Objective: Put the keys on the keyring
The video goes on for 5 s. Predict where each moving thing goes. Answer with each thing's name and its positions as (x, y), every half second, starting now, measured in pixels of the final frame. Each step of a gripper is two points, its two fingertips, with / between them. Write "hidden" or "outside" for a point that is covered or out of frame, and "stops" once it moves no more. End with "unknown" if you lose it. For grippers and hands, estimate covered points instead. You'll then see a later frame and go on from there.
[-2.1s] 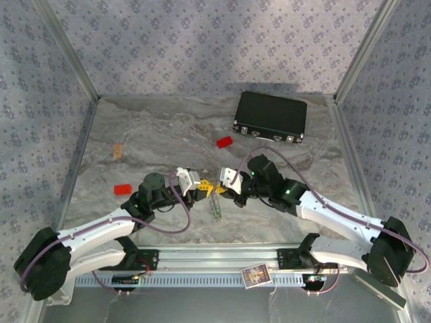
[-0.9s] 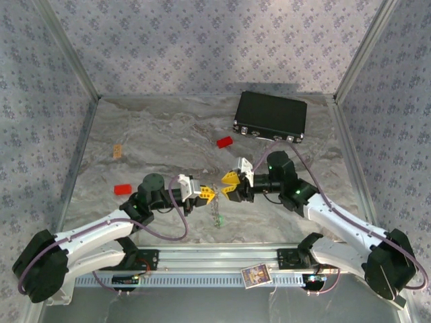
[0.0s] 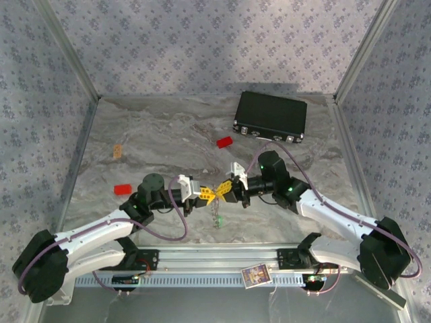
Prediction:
robot's right gripper: (217, 194)/(217, 193) (218, 194)/(218, 193) (218, 195)/(218, 195) (222, 196)/(223, 187) (222, 195)/(223, 187) (220, 196)/(221, 188) (220, 192)/(222, 184) (219, 192)/(219, 191) (219, 193)/(219, 192) (219, 196)/(219, 191) (220, 195)/(221, 187)

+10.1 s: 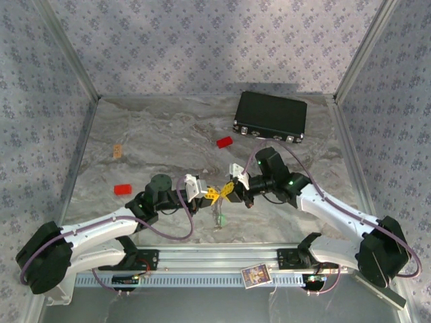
robot's left gripper: (218, 195)/(219, 195) (217, 190)/(219, 195) (219, 198)/(219, 198) (218, 197)/(218, 197) (219, 195)/(219, 195) (219, 193)/(220, 197) (219, 196)/(219, 196) (219, 191)/(219, 192) (220, 189)/(220, 189) stops
robot's right gripper: (221, 195)/(221, 195) (222, 195)/(222, 195) (221, 197)/(221, 197) (223, 198)/(224, 191) (221, 197)/(222, 191) (222, 196)/(222, 196) (222, 198)/(222, 196) (227, 199)/(229, 191) (226, 192)/(227, 186) (223, 192)/(224, 192) (227, 192)/(229, 185)

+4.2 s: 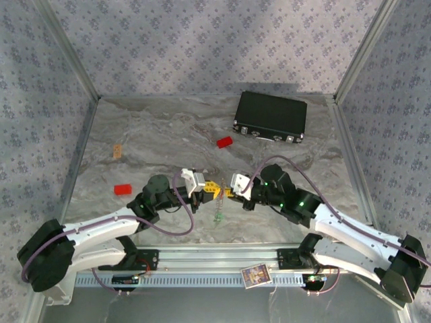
large metal keyring plate: (220, 199) (220, 201) (220, 203) (220, 204) (220, 205) (219, 207) (218, 204) (217, 203) (216, 201) (215, 198) (215, 196)
key with green tag: (218, 219) (218, 222) (219, 225) (217, 228) (213, 228) (206, 231) (209, 228) (213, 227) (210, 225) (205, 222) (205, 222)
robot's left gripper: (220, 188)/(220, 188) (219, 187)/(219, 187) (220, 189)/(220, 189) (220, 194)/(220, 194) (219, 193)/(219, 197) (218, 195)/(219, 197) (219, 194)/(219, 194) (219, 190)/(219, 190) (218, 186)/(218, 186) (217, 182)/(217, 182) (217, 182)/(217, 182)

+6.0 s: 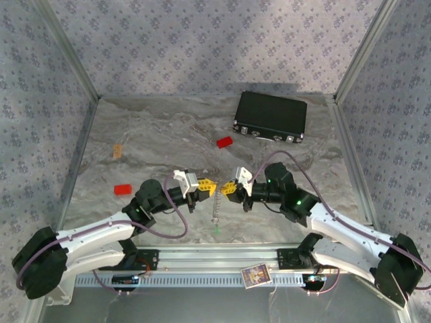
large metal keyring plate: (217, 200) (218, 200) (220, 199) (221, 198) (223, 196) (225, 194) (204, 188) (187, 186) (203, 202) (206, 204) (206, 204)
key with green tag: (217, 229) (218, 222) (219, 215) (219, 213) (219, 214) (220, 214) (190, 204) (163, 195) (175, 205) (185, 214) (185, 214)
key with red tag: (219, 188) (219, 187) (219, 185) (222, 185) (224, 185) (226, 185) hidden hidden hidden hidden (234, 207)
robot's left gripper: (215, 185)/(215, 185) (215, 186)/(215, 186) (214, 186)/(214, 187) (214, 186)/(214, 186) (214, 186)/(214, 187) (208, 177)/(215, 190) (136, 151)/(155, 153) (125, 157)/(145, 156) (135, 155)/(154, 153) (126, 153)/(148, 149) (111, 161)/(132, 156)
robot's right gripper: (222, 191)/(222, 191) (225, 186)/(226, 186) (225, 186)/(225, 186) (220, 192)/(220, 192) (223, 183)/(223, 183) (226, 181)/(226, 181) (195, 170)/(195, 169) (194, 183)/(194, 183) (228, 207)/(228, 207) (243, 215)/(242, 206) (284, 160)/(296, 157)

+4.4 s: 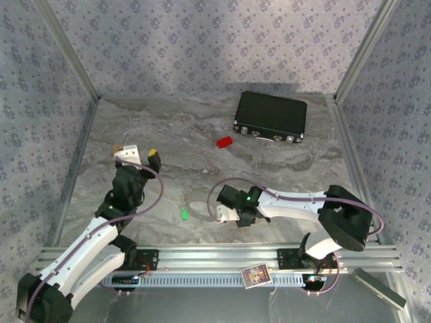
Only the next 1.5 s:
robot's left gripper: (131, 154)/(152, 151) (110, 158)/(132, 153) (121, 160)/(141, 157) (122, 156)/(145, 153)
robot's right gripper: (243, 216)/(242, 208) (270, 159)/(282, 154) (291, 161)/(301, 161) (286, 154)/(308, 154)

